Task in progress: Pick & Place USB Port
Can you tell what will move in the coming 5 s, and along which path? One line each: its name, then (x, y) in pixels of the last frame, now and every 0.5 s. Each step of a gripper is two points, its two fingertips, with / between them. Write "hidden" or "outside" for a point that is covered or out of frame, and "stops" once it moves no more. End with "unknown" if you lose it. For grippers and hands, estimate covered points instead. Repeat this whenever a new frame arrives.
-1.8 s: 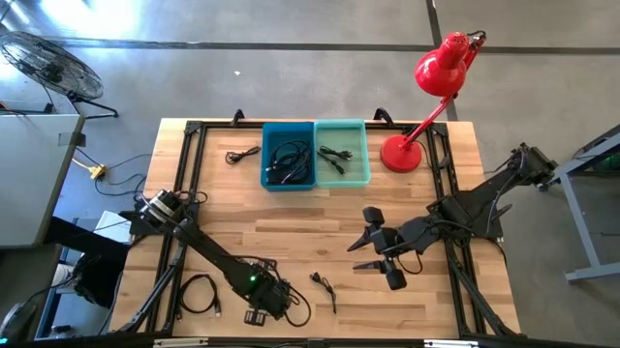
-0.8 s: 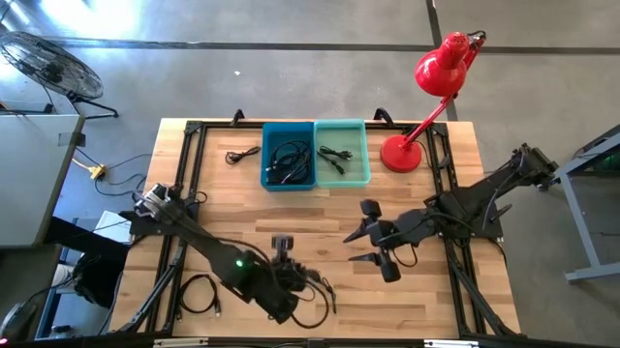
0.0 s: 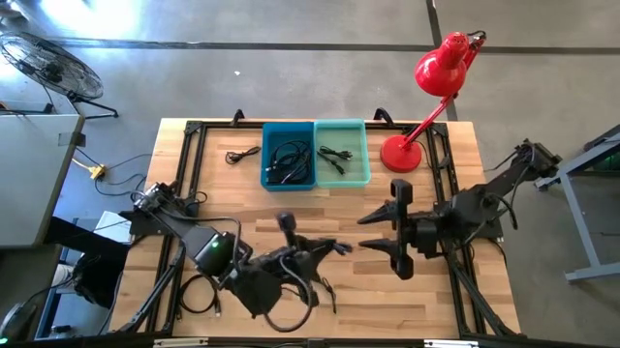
short black USB cable: (341, 248) (350, 242) (360, 235) (365, 230) (369, 216) (370, 180) (352, 159) (335, 162) (328, 165) stops
robot's left gripper: (336, 240)/(336, 241) (352, 238)/(353, 239) (358, 229)/(358, 230) (362, 219)/(362, 220) (362, 211)/(362, 218) (334, 213)/(333, 224) (303, 207)/(302, 218) (299, 215)/(296, 226) (301, 213)/(298, 223) (302, 222)/(297, 230) (317, 251)/(311, 258)
robot's right gripper: (361, 244)/(360, 225) (372, 257)/(369, 236) (370, 253)/(367, 232) (364, 244)/(361, 225) (359, 228)/(359, 223) (375, 167)/(376, 163) (341, 164)/(342, 161) (338, 162)/(340, 157) (336, 165)/(340, 156) (350, 186)/(346, 176) (413, 223)/(400, 210)

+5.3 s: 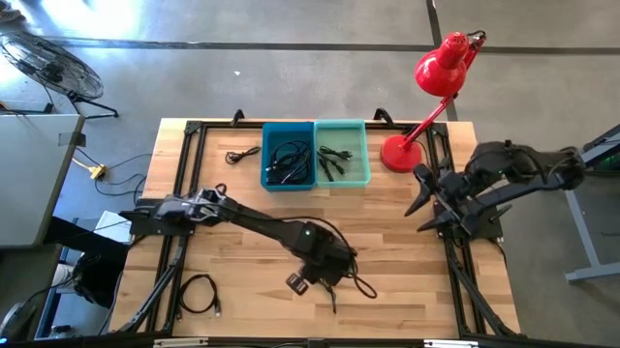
thin looped black USB cable: (325, 290) (325, 290) (325, 290) (325, 287) (324, 284) (305, 253) hidden hidden (316, 206) (331, 212) (344, 215)
robot's left gripper: (322, 269)/(316, 275) (330, 293)/(324, 300) (335, 283)/(330, 290) (331, 286)/(327, 293) (325, 282)/(325, 283) (300, 244)/(299, 244) (298, 209)/(298, 209) (307, 191)/(307, 191) (322, 198)/(322, 198) (340, 210)/(340, 210) (352, 209)/(352, 210)
robot's right gripper: (416, 230)/(405, 217) (413, 248)/(402, 235) (415, 257)/(403, 243) (415, 258)/(404, 244) (415, 258)/(403, 244) (418, 257)/(405, 243) (417, 252)/(404, 236) (411, 251)/(401, 233) (379, 230)/(379, 210) (377, 214)/(378, 192) (376, 221)/(377, 199)

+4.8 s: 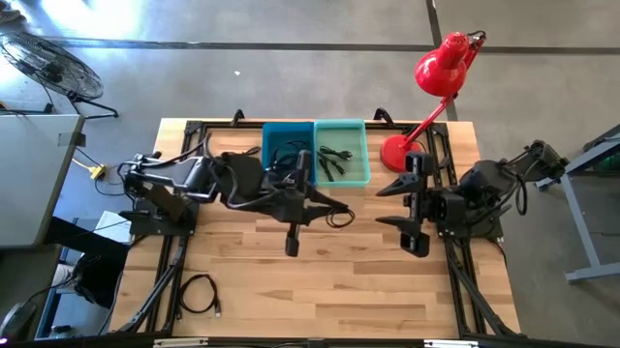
thin looped black USB cable: (340, 216) (349, 214) (359, 212) (368, 211) (366, 203) (364, 195) (358, 182) (338, 157) (332, 157) stops
robot's left gripper: (346, 209)/(346, 209) (359, 206)/(359, 206) (367, 204)/(367, 204) (373, 206)/(373, 206) (374, 206)/(374, 207) (347, 200)/(346, 206) (274, 190)/(274, 195) (271, 201)/(270, 206) (272, 199)/(270, 205) (271, 201)/(270, 206) (265, 190)/(264, 195)
robot's right gripper: (378, 220)/(378, 197) (373, 224)/(373, 203) (372, 226)/(372, 204) (369, 221)/(369, 200) (366, 207)/(366, 206) (361, 200)/(361, 200) (356, 169)/(356, 169) (333, 151)/(333, 151) (338, 147)/(338, 147) (334, 145)/(336, 143) (325, 150)/(330, 142)

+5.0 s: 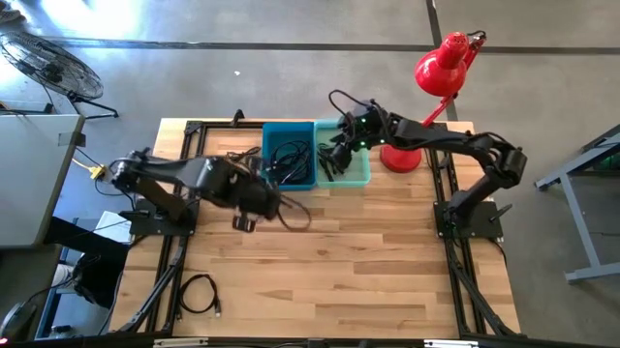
robot's left gripper: (265, 190)/(264, 195) (257, 160)/(257, 169) (248, 124)/(248, 146) (227, 110)/(233, 129) (210, 107)/(217, 124) (218, 125)/(226, 139) (225, 130)/(235, 142) (231, 142)/(240, 154) (235, 151)/(243, 163) (236, 146)/(244, 158) (237, 152)/(244, 164)
robot's right gripper: (325, 150)/(330, 142) (327, 156)/(329, 145) (326, 171)/(328, 159) (330, 185)/(331, 173) stops

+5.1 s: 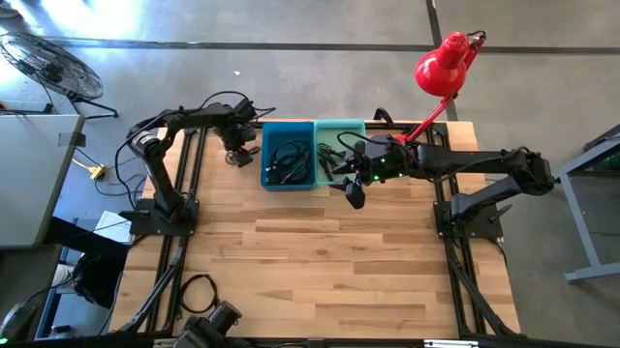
bundled black USB cable: (242, 155) (242, 151) (248, 135) (255, 133) (276, 154) (309, 175) (317, 175) (322, 174) (321, 173) (323, 171) (350, 150)
robot's left gripper: (238, 153)/(244, 163) (245, 158)/(246, 160) (249, 140)/(250, 142) (254, 127)/(254, 130) (276, 158)/(275, 162) (312, 177)/(310, 181) (317, 173)/(316, 177) (324, 175)/(323, 179) (320, 162)/(319, 166) (293, 139)/(294, 153) (272, 142)/(271, 170)
robot's right gripper: (329, 185)/(332, 173) (330, 184)/(332, 172) (323, 195)/(322, 183) (324, 199)/(318, 183) (324, 189)/(320, 170) (323, 188)/(319, 169) (317, 186)/(313, 168) (315, 180)/(312, 165) (318, 168)/(318, 167) (333, 169)/(333, 168) (347, 143)/(347, 142)

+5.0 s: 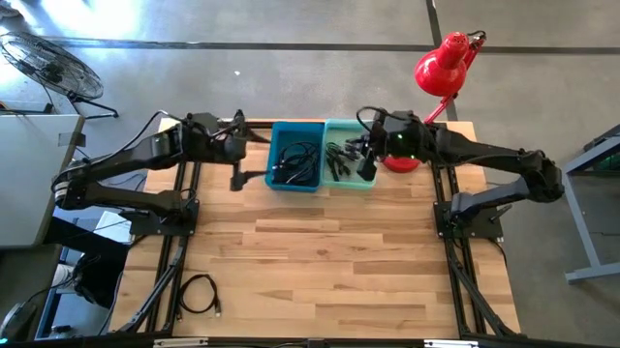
robot's left gripper: (272, 142)/(271, 170) (268, 160)/(262, 190) (283, 163)/(276, 193) (282, 175)/(274, 202) (238, 218)/(229, 242) (226, 250)/(204, 271) (234, 255)/(214, 273) (219, 267)/(199, 288) (225, 276)/(207, 299) (224, 280)/(204, 300) (222, 277)/(201, 293)
robot's right gripper: (347, 143)/(347, 142) (348, 149)/(348, 148) (350, 149)/(351, 147) (350, 147)/(353, 142) (345, 151)/(348, 145) (343, 153)/(346, 147) (345, 157)/(348, 151) (345, 160)/(348, 154) stops

